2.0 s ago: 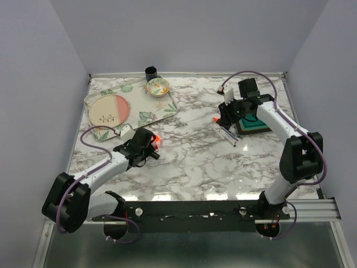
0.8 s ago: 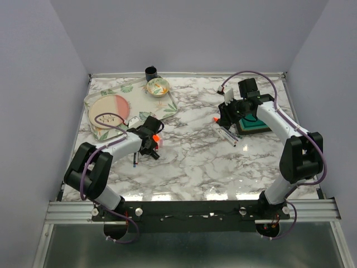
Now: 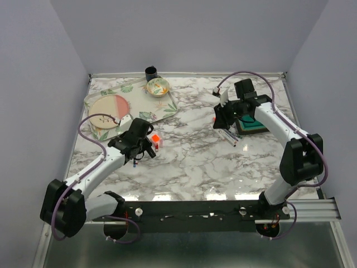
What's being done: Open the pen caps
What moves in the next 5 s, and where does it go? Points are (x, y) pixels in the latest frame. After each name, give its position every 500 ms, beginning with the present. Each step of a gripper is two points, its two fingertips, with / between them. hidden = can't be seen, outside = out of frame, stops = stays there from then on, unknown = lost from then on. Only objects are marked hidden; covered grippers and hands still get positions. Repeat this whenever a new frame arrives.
black highlighter with green tip: (150, 151) (170, 141) (187, 135) (189, 137) (189, 139) (189, 139) (189, 139) (188, 138) (185, 134) (183, 135) (185, 138)
green highlighter cap: hidden (165, 128) (183, 124) hidden (184, 131) (184, 131) (184, 131) (183, 130) (179, 128) (175, 129) (177, 132)
robot's left gripper: (145, 145)/(148, 143) (166, 134)/(169, 132) (185, 131)/(188, 129) (182, 130)/(191, 125) (181, 127)/(188, 124) (183, 127)/(187, 125) (183, 128)/(187, 126) (184, 128)/(187, 127) (175, 120)/(178, 119) (165, 120)/(167, 118) (140, 118)/(143, 115)
robot's right gripper: (213, 127)/(216, 124) (191, 150)/(191, 144) (187, 145)/(188, 142) (189, 142)/(189, 142) (190, 144)/(190, 144) (190, 144)/(190, 144) (191, 144)/(191, 144) (192, 144)/(192, 144) (187, 136)/(187, 136) (181, 135)/(181, 135) (189, 143)/(189, 143)

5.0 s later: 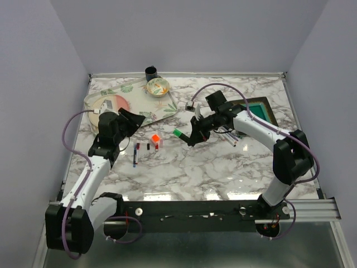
black highlighter with green tip: (185, 138) (185, 138) (185, 138) (185, 138) (184, 138) (188, 136) (199, 130) (211, 128) (219, 127) (219, 131) (219, 132)
green highlighter cap: (177, 132) (177, 132) (177, 133) (177, 133) hidden hidden hidden (145, 149) stops
robot's left gripper: (140, 121)/(145, 116) (166, 135)/(172, 127) (176, 133)/(180, 128) (178, 134)/(181, 129) (167, 130)/(168, 127) (136, 130)/(137, 128) (142, 148)/(144, 146) (144, 149)/(147, 146) (142, 148)/(151, 141) (137, 143)/(148, 137) (131, 149)/(137, 146)
robot's right gripper: (189, 143)/(189, 143) (189, 144)/(189, 144) (189, 144)/(189, 144) (189, 144)/(189, 144) (182, 141)/(182, 141) (191, 142)/(191, 142) (203, 134)/(204, 134) (215, 131)/(215, 130) (223, 131)/(224, 131) (222, 134)/(226, 131) (220, 124)/(224, 121)

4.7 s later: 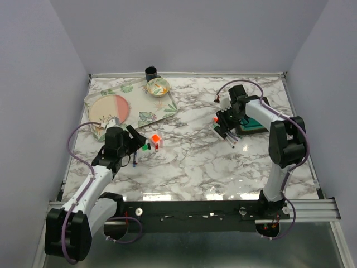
thin blue pen: (134, 156) (134, 156) (135, 156) (135, 154) (153, 148) (184, 139) (190, 132) (189, 134) (187, 134) (184, 136) (191, 139)
clear pen cap: hidden hidden hidden hidden hidden (183, 126) (187, 118) hidden hidden hidden hidden
robot's left gripper: (134, 144)/(144, 137) (131, 150)/(135, 147) (133, 151)/(135, 150) (133, 151)/(133, 151) (150, 136)/(150, 136) (189, 133)/(189, 133) (191, 128)/(191, 128) (185, 120)/(193, 117) (188, 122)/(188, 122) (141, 101)/(141, 101) (141, 131)/(141, 131)
robot's right gripper: (222, 133)/(226, 130) (219, 124)/(223, 121) (217, 125)/(220, 122) (216, 124)/(220, 120) (202, 135)/(204, 131) (191, 143)/(193, 141) (190, 139)/(190, 139) (189, 141)/(189, 141) (190, 142)/(190, 142) (183, 146)/(183, 146) (191, 143)/(191, 143)

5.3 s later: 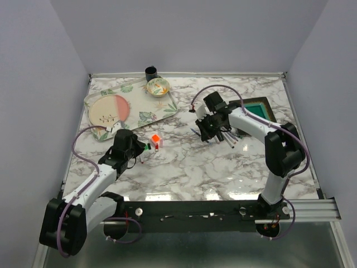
thin blue pen: (200, 136) (213, 130) (218, 130) (223, 132) stops
white pen with red tip: (139, 154) (139, 154) (139, 154) (139, 154) (139, 154) (139, 153) (139, 151) (141, 151) (167, 146) (187, 141) (190, 141)
small red pen cap: hidden hidden hidden hidden hidden hidden hidden hidden (163, 137) (185, 132) (188, 132)
robot's left gripper: (144, 144)/(144, 144) (147, 149)/(147, 149) (145, 151)/(150, 148) (141, 146)/(149, 141) (133, 152)/(142, 146) (136, 146)/(138, 145) (137, 142)/(138, 141) (136, 139)/(136, 139) (165, 133)/(165, 133) (185, 128)/(185, 128) (184, 127)/(189, 125)
robot's right gripper: (203, 139)/(203, 139) (215, 133)/(215, 133) (220, 131)/(221, 131) (224, 133)/(226, 132) (223, 132)/(226, 131) (219, 127)/(222, 125) (218, 126)/(221, 125) (210, 130)/(211, 128) (191, 149)/(191, 145) (187, 149)/(186, 145) (187, 145)/(187, 145)

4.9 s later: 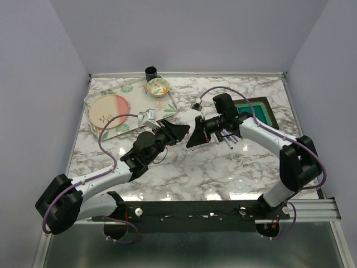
white pen with red tip: (190, 141) (191, 142) (190, 145) hidden hidden hidden hidden hidden hidden (225, 118) (225, 118)
small red pen cap: (187, 132) (188, 133) hidden hidden hidden hidden hidden (143, 151) stops
robot's left gripper: (185, 127)/(189, 125) (189, 127)/(191, 127) (166, 105)/(166, 105) (146, 112)/(147, 112) (141, 140)/(142, 140) (140, 150)/(140, 150) (139, 155)/(139, 155) (139, 153)/(141, 151) (137, 149)/(145, 141) (134, 121)/(147, 114) (126, 117)/(144, 116)
robot's right gripper: (187, 146)/(187, 146) (188, 147)/(188, 147) (185, 149)/(185, 149) (188, 147)/(188, 147) (212, 134)/(212, 134) (223, 133)/(223, 132) (223, 135)/(225, 134) (225, 132)/(228, 130) (225, 124)/(229, 121) (250, 107)/(264, 101) (279, 100)/(304, 100)

